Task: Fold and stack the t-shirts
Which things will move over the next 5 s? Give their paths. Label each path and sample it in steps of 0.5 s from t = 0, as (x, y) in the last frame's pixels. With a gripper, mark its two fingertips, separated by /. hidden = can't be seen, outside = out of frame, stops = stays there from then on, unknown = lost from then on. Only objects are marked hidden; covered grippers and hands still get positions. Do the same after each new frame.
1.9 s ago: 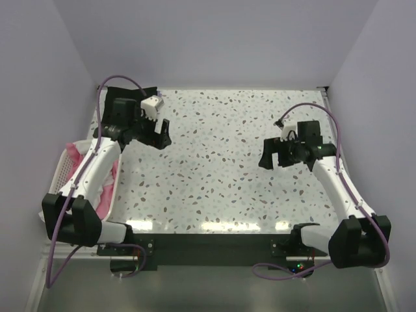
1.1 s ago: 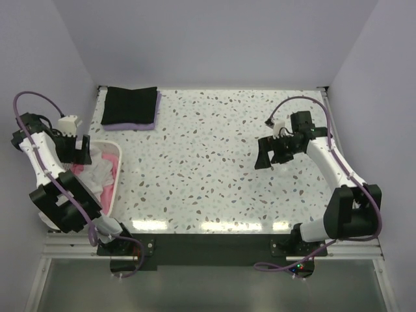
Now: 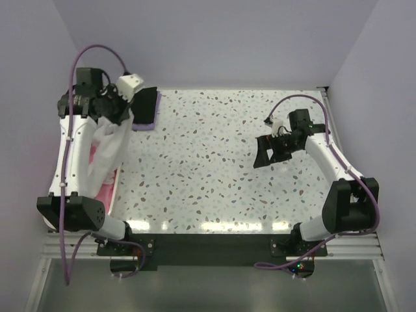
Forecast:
white t-shirt: (104, 152) (223, 104) (224, 157) (224, 158) (224, 158) (224, 158) (228, 144) (233, 115) (236, 110) (234, 116) (219, 122)
robot's left gripper: (129, 116)/(129, 116) (186, 76)/(186, 76) (142, 147)/(156, 151) (191, 162)/(195, 175) (226, 169)/(225, 182) (226, 175)/(226, 177) (204, 137)/(204, 137) (170, 79)/(170, 79) (149, 56)/(149, 56) (151, 65)/(151, 65) (99, 77)/(99, 77)
robot's right gripper: (254, 166)/(269, 162) (264, 161)/(282, 155) (269, 168)/(286, 160) (268, 170)/(281, 166) (267, 170)/(278, 167) (268, 167)/(270, 166) (276, 141)/(276, 141) (312, 71)/(313, 71) (343, 49)/(343, 49) (336, 57)/(337, 57) (351, 94)/(352, 94)

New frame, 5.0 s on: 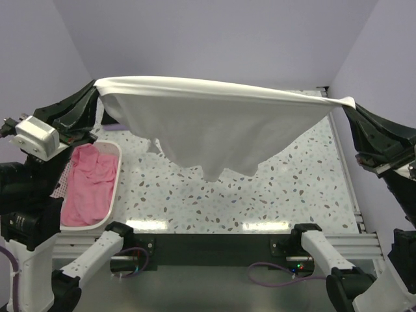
white t-shirt: (218, 122) (198, 148) (211, 175) (234, 185) (229, 184) (216, 180) (211, 178) (211, 178) (211, 178) (211, 178) (218, 175)
robot's left gripper: (96, 77)/(96, 77) (139, 46)/(139, 46) (223, 97)/(227, 102) (188, 106)/(197, 116) (187, 184)/(190, 192) (171, 170)/(174, 177) (170, 155)/(174, 166) (167, 170)/(172, 180) stops
robot's right gripper: (353, 95)/(353, 95) (305, 97)/(305, 97) (298, 172)/(301, 170) (288, 174)/(301, 164) (282, 175)/(291, 168) (280, 179)/(288, 172) (274, 159)/(283, 154) (250, 148)/(259, 144) (247, 142)/(254, 140) (254, 141)/(254, 141) (279, 123)/(280, 123)

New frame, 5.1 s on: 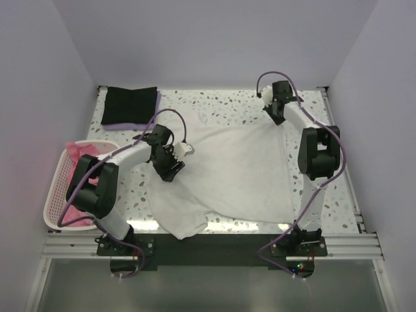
white t-shirt: (219, 174) (223, 168) stops
robot's left gripper: (166, 171)/(172, 180) (171, 168)/(174, 180) (175, 222)/(169, 235) (183, 220)/(183, 220) (190, 174)/(188, 182) (201, 191)/(199, 200) (208, 192)/(206, 198) (210, 196)/(209, 201) (209, 197)/(207, 204) (208, 198)/(207, 203) (193, 213)/(193, 213)
robot's right gripper: (279, 121)/(280, 121) (279, 115)/(289, 107) (272, 143)/(282, 136) (274, 153)/(284, 146) (277, 157)/(286, 150) (277, 163)/(287, 157) (280, 168)/(290, 161) (282, 168)/(292, 162) stops

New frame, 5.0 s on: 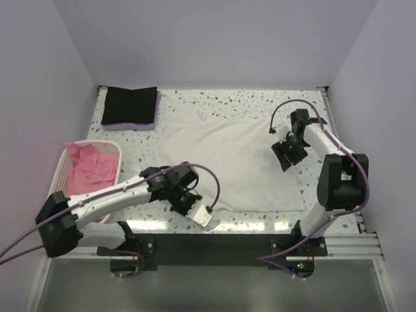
white t-shirt: (224, 166) (222, 170) (222, 171) (222, 172) (221, 174) (221, 175) stops
robot's left gripper: (193, 214)/(193, 214) (172, 226)/(161, 235) (175, 207)/(174, 209) (168, 192)/(169, 193) (165, 193)/(165, 196) (167, 183)/(169, 187) (166, 184)/(168, 187) (172, 142)/(177, 151) (169, 102)/(178, 109) (168, 110)/(177, 115) (168, 112)/(177, 117)
robot's right gripper: (284, 170)/(293, 165) (285, 172)/(294, 166) (289, 184)/(297, 177) (289, 198)/(295, 193) (293, 207)/(297, 202) (288, 188)/(292, 184) (291, 198)/(295, 194) (283, 163)/(289, 157) (282, 129)/(288, 126) (278, 128)/(284, 125) (278, 127)/(280, 127)

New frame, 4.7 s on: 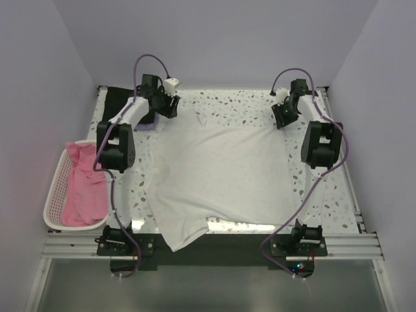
white t-shirt: (219, 177) (219, 177) (219, 177) (219, 177) (219, 173) (220, 171) (220, 179) (220, 185) stops
robot's left gripper: (168, 110)/(177, 115) (169, 115)/(176, 120) (173, 114)/(177, 116) (178, 114)/(178, 114) (179, 103)/(179, 103) (176, 105)/(176, 105) (171, 124)/(171, 124) (169, 159)/(169, 159) (167, 162)/(167, 162) (167, 160)/(167, 160) (177, 150)/(179, 156)
robot's right gripper: (278, 128)/(283, 125) (279, 127)/(279, 127) (279, 127)/(279, 127) (279, 127)/(279, 127) (280, 125)/(281, 125) (287, 118)/(287, 118) (286, 131)/(287, 131) (285, 150)/(286, 150) (286, 155)/(286, 155) (286, 155)/(287, 155) (286, 151)/(290, 146)

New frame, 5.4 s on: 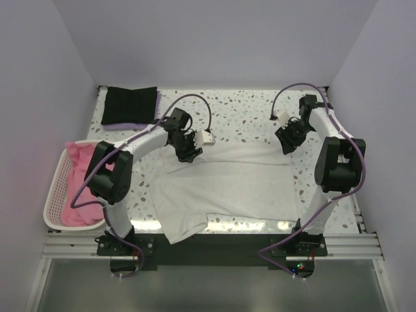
white t-shirt: (220, 186) (220, 186) (220, 186) (220, 186) (220, 186) (221, 186) (221, 187) (222, 185) (224, 168) stops
robot's left gripper: (191, 154)/(192, 162) (198, 159)/(198, 159) (203, 173)/(203, 178) (184, 152)/(186, 157) (171, 149)/(174, 152) (168, 153)/(169, 154) (171, 147)/(171, 147) (170, 150)/(170, 150) (175, 130)/(178, 133) (170, 140)/(174, 145) (169, 157)/(172, 162)
robot's right gripper: (284, 153)/(289, 148) (283, 160)/(287, 156) (283, 160)/(287, 156) (283, 161)/(286, 157) (284, 166)/(288, 162) (287, 166)/(289, 164) (286, 149)/(289, 147) (284, 154)/(287, 152) (280, 136)/(286, 132) (288, 165)/(293, 158) (288, 196)/(291, 189)

